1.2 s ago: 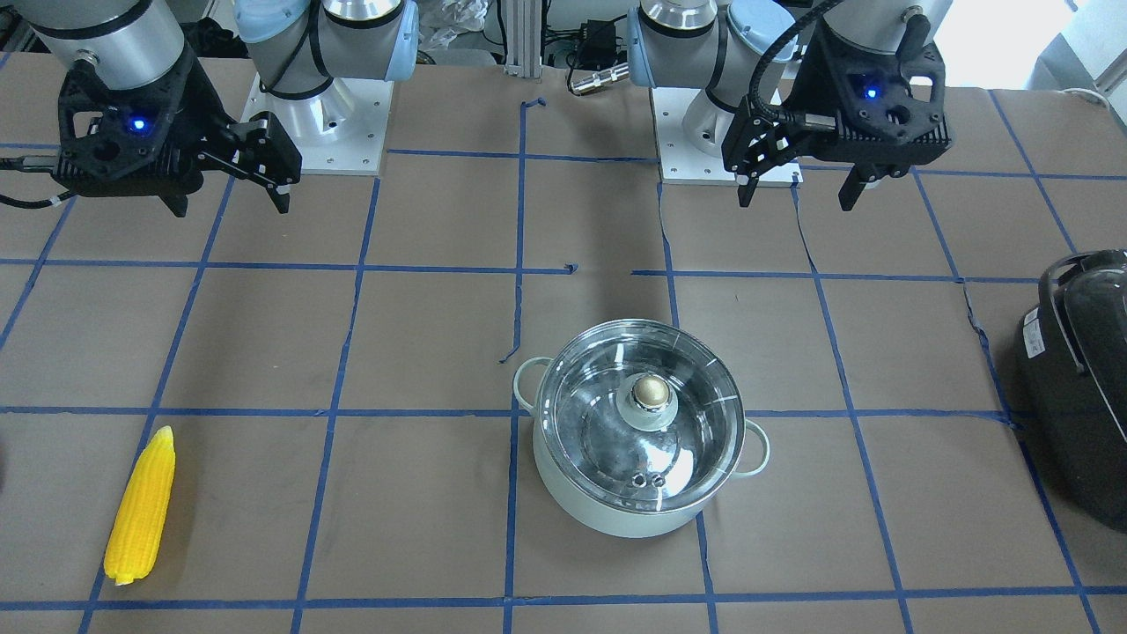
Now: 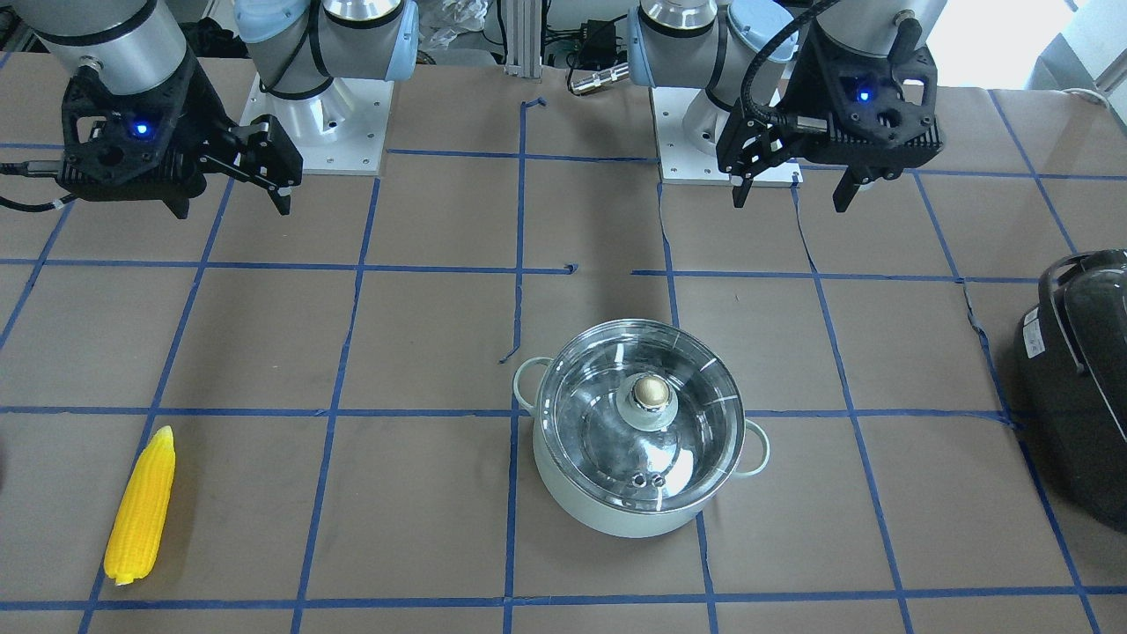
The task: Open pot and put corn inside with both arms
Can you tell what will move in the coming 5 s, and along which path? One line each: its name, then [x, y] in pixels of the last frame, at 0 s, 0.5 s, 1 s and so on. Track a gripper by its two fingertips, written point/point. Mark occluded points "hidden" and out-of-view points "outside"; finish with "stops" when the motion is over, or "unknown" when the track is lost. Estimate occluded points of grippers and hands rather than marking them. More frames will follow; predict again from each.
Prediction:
yellow corn cob: [141, 505] [141, 505] [141, 505] [141, 505] [141, 505] [141, 505] [141, 505] [141, 505] [141, 505] [145, 505] [179, 498]
glass pot lid: [643, 412] [643, 412] [643, 412] [643, 412] [643, 412] [643, 412] [643, 412] [643, 412] [647, 408] [675, 395] [772, 412]
robot's left gripper: [830, 208]/[739, 204] [829, 214]/[738, 209] [828, 219]/[737, 215] [815, 253]/[725, 253] [770, 344]/[682, 342] [706, 401]/[627, 403] [683, 400]/[608, 399] [679, 401]/[612, 399] [667, 400]/[622, 399] [703, 374]/[659, 374] [886, 377]/[845, 380]
robot's right gripper: [284, 207]/[190, 210] [284, 207]/[190, 210] [286, 207]/[193, 211] [284, 210]/[191, 213] [265, 223]/[172, 224] [182, 311]/[93, 303] [163, 392]/[79, 385] [161, 462]/[79, 465] [163, 495]/[86, 500] [177, 504]/[104, 508] [161, 511]/[125, 513]

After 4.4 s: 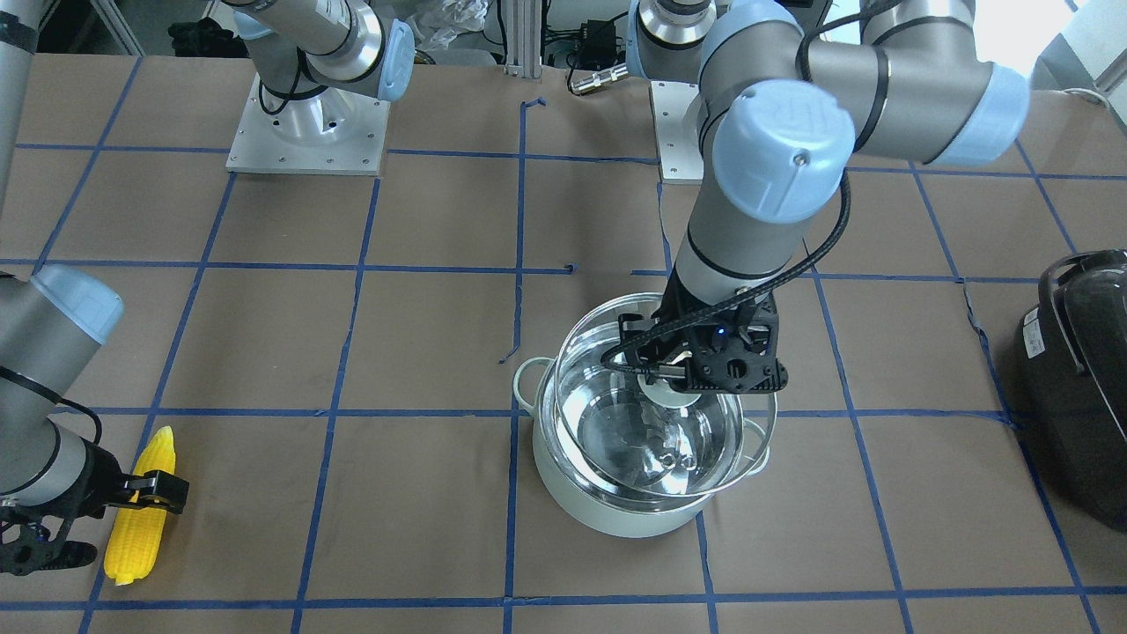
yellow corn cob: [141, 505] [175, 498] [210, 491] [295, 469] [429, 432] [564, 394] [637, 384] [633, 408] [629, 432] stops
glass pot lid: [664, 393] [761, 410] [858, 427] [902, 436] [891, 438] [881, 441] [873, 443] [868, 445] stops
robot's left gripper: [693, 379]/[650, 379] [868, 375]/[826, 378] [945, 412]/[910, 414] [922, 427]/[890, 428] [907, 431]/[875, 431] [905, 434]/[874, 434] [899, 436]/[867, 435] [898, 437]/[858, 435] [953, 432]/[886, 430] [915, 340]/[827, 337] [833, 246]/[750, 246]
robot's right gripper: [177, 503]/[103, 507] [163, 511]/[125, 512] [159, 511]/[131, 511] [378, 458]/[348, 456] [574, 403]/[546, 401] [638, 383]/[612, 380] [662, 383]/[619, 378] [683, 377]/[608, 372] [622, 378]/[542, 379] [404, 354]/[316, 349] [281, 260]/[190, 253]

